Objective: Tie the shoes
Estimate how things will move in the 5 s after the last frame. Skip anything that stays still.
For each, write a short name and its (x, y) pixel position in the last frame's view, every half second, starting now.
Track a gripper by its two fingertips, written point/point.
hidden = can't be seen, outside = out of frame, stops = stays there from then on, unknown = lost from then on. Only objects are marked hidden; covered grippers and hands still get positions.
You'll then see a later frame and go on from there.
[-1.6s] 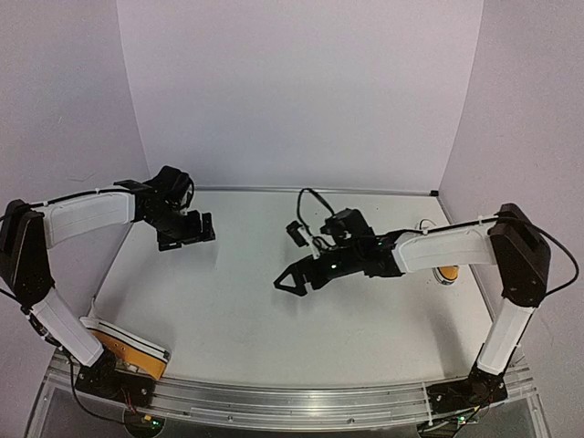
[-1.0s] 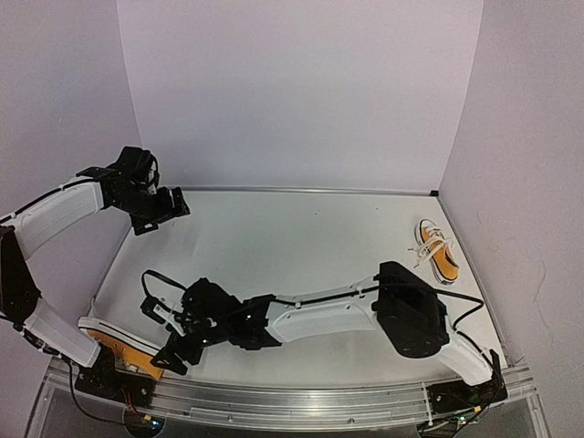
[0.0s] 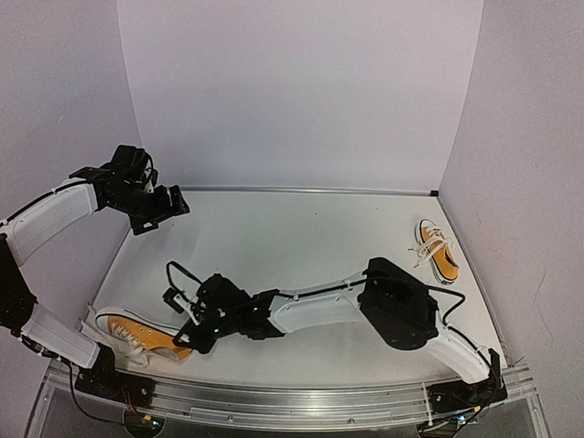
orange sneaker with white laces: (142, 335) (210, 307) (277, 279) (281, 289) stops
left gripper: (158, 226)/(189, 212) (164, 233)/(195, 220) (171, 240)/(202, 228) (174, 254)/(199, 254) (174, 281)/(198, 289) (184, 297)/(201, 306) (214, 275)/(221, 279) (288, 194)/(289, 192) (310, 238)/(317, 233) (237, 271)/(252, 268) (215, 294)/(227, 296)
right gripper: (173, 342)/(176, 340) (232, 320)/(234, 318) (290, 298)/(292, 295) (284, 302)/(287, 299) (282, 300)/(284, 295) (273, 311)/(276, 306) (291, 295)/(293, 290) (335, 245)/(338, 240) (360, 255)/(363, 248) (334, 290)/(337, 281) (349, 332)/(346, 321)

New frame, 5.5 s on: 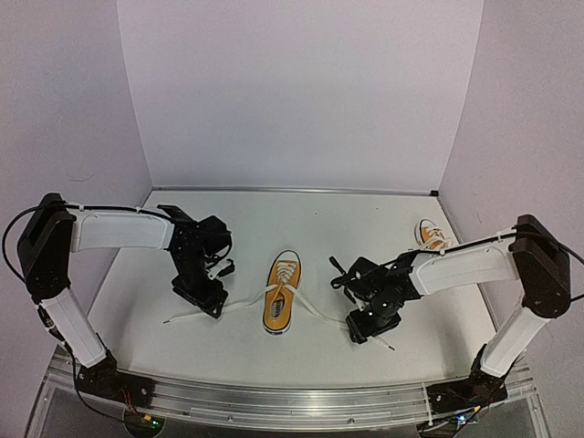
left gripper: (198, 307)/(217, 318) (187, 307)/(210, 320) (179, 309)/(204, 323) (185, 314)/(203, 323) (208, 305)/(210, 306) (216, 280)/(218, 279) (224, 260)/(226, 257) (226, 284)/(228, 282) (231, 280)/(233, 277) (237, 277)/(239, 274) (229, 293)/(231, 290)
right gripper: (353, 341)/(349, 330) (357, 340)/(354, 331) (361, 339)/(358, 333) (363, 335)/(361, 332) (359, 319)/(357, 316) (335, 263)/(335, 260) (308, 213)/(309, 210) (242, 245)/(243, 243) (232, 261)/(233, 258) (256, 266)/(257, 262) (262, 282)/(260, 279)

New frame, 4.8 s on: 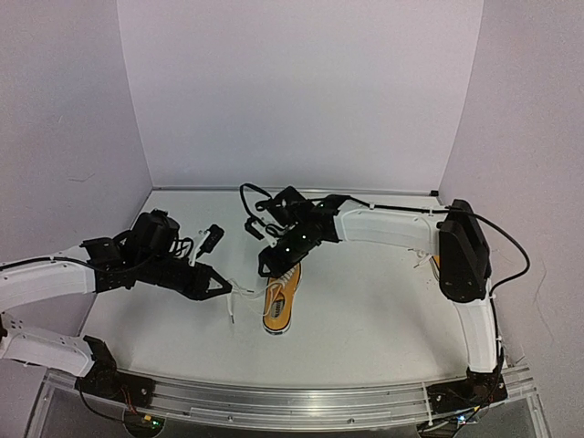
left gripper: (230, 291)/(232, 288) (227, 295)/(229, 292) (229, 291)/(231, 289) (234, 271)/(236, 268) (236, 261)/(238, 259) (248, 253)/(249, 250) (260, 244)/(262, 241) (272, 251)/(274, 248) (280, 266)/(282, 263) (284, 276)/(286, 273) (287, 281)/(288, 278)
right gripper: (261, 276)/(259, 272) (264, 290)/(260, 287) (268, 288)/(264, 286) (277, 281)/(274, 278) (281, 276)/(278, 273) (282, 275)/(280, 272) (283, 275)/(281, 272) (284, 275)/(282, 272) (288, 274)/(286, 271) (292, 272)/(291, 269) (290, 283)/(288, 279)

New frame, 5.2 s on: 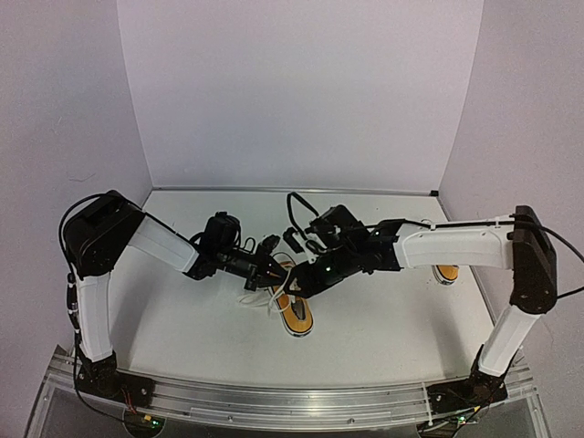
left gripper: (287, 280)/(288, 277) (287, 280)/(288, 276) (266, 277)/(275, 268) (237, 269)/(249, 267) (247, 297)/(255, 299) (253, 294)/(257, 294) (227, 274)/(230, 274) (190, 242)/(193, 241) (179, 254)/(181, 254) (180, 262)/(184, 261) (182, 267)/(187, 264)
right gripper: (286, 293)/(284, 288) (292, 304)/(289, 299) (310, 299)/(308, 296) (333, 297)/(332, 293) (317, 311)/(315, 308) (311, 313)/(310, 311) (331, 296)/(330, 293) (385, 293)/(385, 290) (413, 300)/(412, 297) (414, 302)/(413, 299) (380, 305)/(381, 299)

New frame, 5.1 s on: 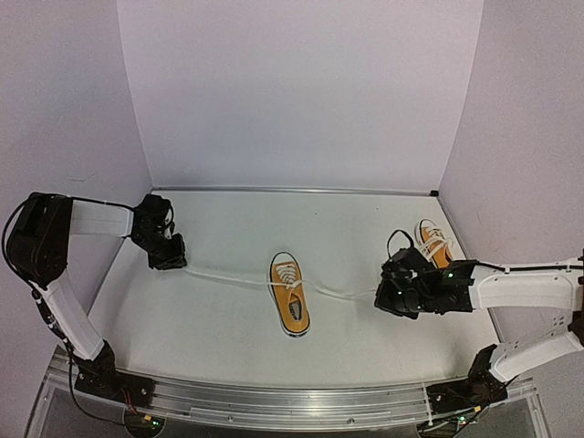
left gripper: (182, 267)/(187, 265) (209, 261)/(220, 254) (227, 257)/(245, 247) (230, 269)/(249, 265) (237, 288)/(248, 293) (244, 291)/(251, 294) (251, 294)/(254, 295) (262, 286)/(265, 285) (276, 274)/(278, 272) (286, 268)/(288, 266) (288, 270)/(291, 267)
right gripper: (376, 306)/(377, 299) (355, 272)/(359, 265) (321, 243)/(326, 237) (290, 237)/(293, 231) (297, 243)/(299, 238) (304, 240)/(305, 235) (310, 237)/(310, 232) (305, 245)/(306, 240) (297, 257)/(298, 252) (291, 264)/(291, 260) (289, 265)/(289, 261)

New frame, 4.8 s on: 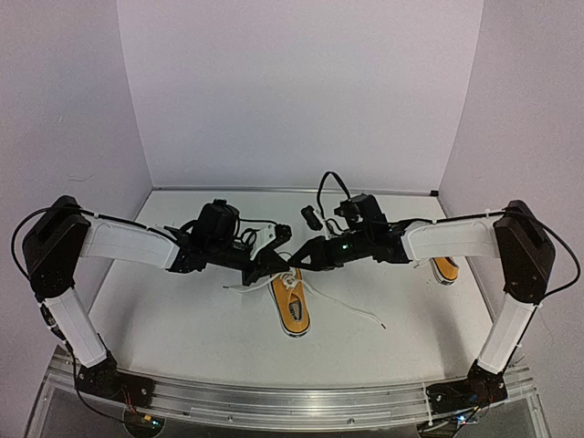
left gripper: (288, 269)/(290, 267) (287, 271)/(291, 266) (293, 276)/(290, 263) (297, 282)/(293, 268) (298, 278)/(297, 274) (298, 277)/(299, 275) (298, 278)/(299, 275) (298, 280)/(299, 277) (300, 290)/(301, 287) stops
right gripper: (288, 265)/(288, 261) (289, 265)/(290, 262) (294, 258)/(295, 255) (299, 258)/(300, 255) (304, 258)/(305, 254) (335, 291)/(334, 286) (351, 311)/(348, 306) (335, 253)/(333, 250) (264, 217)/(264, 214) (299, 237)/(298, 232) (298, 274)/(299, 267)

